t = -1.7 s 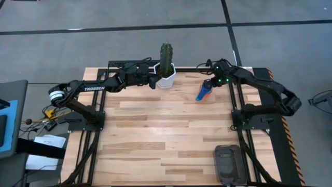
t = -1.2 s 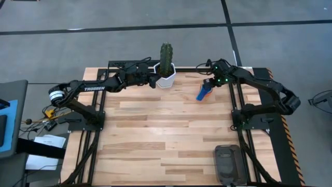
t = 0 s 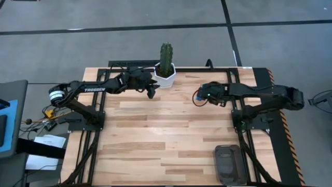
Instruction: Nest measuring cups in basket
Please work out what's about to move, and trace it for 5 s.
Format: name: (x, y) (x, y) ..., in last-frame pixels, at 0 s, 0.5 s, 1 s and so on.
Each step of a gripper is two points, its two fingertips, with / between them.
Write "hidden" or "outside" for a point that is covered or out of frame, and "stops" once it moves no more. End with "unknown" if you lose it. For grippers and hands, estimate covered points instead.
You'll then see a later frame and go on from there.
nested colorful measuring cups: (204, 92) (204, 92) (204, 92) (204, 92) (205, 92) (205, 92) (206, 92) (207, 93) (209, 96) (211, 105) (220, 121)
robot's left gripper: (157, 82)/(160, 85) (157, 82)/(160, 86) (157, 82)/(159, 86) (157, 82)/(159, 86) (157, 82)/(159, 86) (157, 82)/(159, 86) (157, 82)/(159, 86) (157, 82)/(159, 86) (157, 82)/(159, 86) (159, 84)/(161, 87) (162, 95)/(165, 98)
robot's right gripper: (201, 97)/(208, 100) (198, 98)/(205, 101) (196, 95)/(207, 100) (195, 96)/(205, 101) (196, 95)/(205, 99) (200, 97)/(205, 99) (202, 98)/(207, 100) (202, 99)/(207, 100) (207, 102)/(211, 103) (212, 115)/(216, 114) (230, 129)/(231, 125)

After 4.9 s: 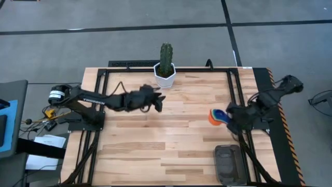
nested colorful measuring cups: (219, 117) (226, 135) (234, 148) (236, 155) (232, 158) (228, 159) (227, 157) (228, 157) stops
robot's left gripper: (162, 92)/(165, 95) (163, 103)/(167, 106) (185, 116)/(188, 119) (192, 118)/(195, 122) stops
robot's right gripper: (227, 127)/(229, 123) (237, 141)/(236, 136) (249, 150)/(245, 144) (246, 151)/(241, 146) (241, 157)/(236, 152) (240, 157)/(233, 151) (245, 158)/(236, 151) (247, 150)/(238, 144) (247, 153)/(241, 149) (246, 157)/(242, 154) (248, 153)/(244, 151)

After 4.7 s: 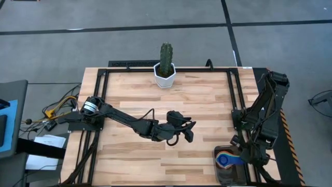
robot's left gripper: (192, 117)/(196, 121) (194, 118)/(197, 122) (192, 106)/(196, 111) (173, 91)/(175, 97) (150, 70)/(151, 74) (148, 73)/(149, 73) (150, 77)/(150, 77) (150, 93)/(150, 93) (141, 101)/(141, 101) (137, 102)/(137, 102) (131, 103)/(131, 103)
robot's right gripper: (247, 158)/(243, 156) (248, 156)/(246, 154) (226, 140)/(225, 139) (198, 112)/(198, 111) (185, 95)/(185, 95) (195, 75)/(195, 75) (197, 71)/(197, 71) (204, 82)/(204, 82) (208, 97)/(208, 97) (214, 109)/(214, 109) (226, 110)/(226, 110)

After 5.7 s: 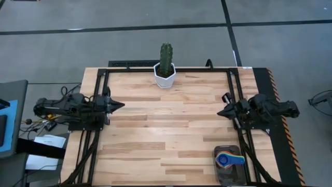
robot's left gripper: (125, 105)/(125, 105) (124, 106)/(124, 106) (129, 110)/(129, 110) (130, 112)/(130, 112) (130, 116)/(130, 116) (130, 118)/(130, 118) (130, 118)/(130, 118) (130, 118)/(130, 118) (130, 119)/(130, 119) (92, 148)/(92, 148) (116, 137)/(116, 137)
robot's right gripper: (218, 114)/(218, 113) (216, 112)/(216, 112) (215, 112)/(215, 112) (211, 111)/(211, 111) (210, 114)/(210, 114) stops

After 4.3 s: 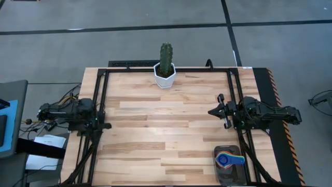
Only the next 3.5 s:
robot's left gripper: (95, 147)/(95, 147) (107, 143)/(107, 143) (126, 124)/(126, 124) (127, 117)/(127, 117) stops

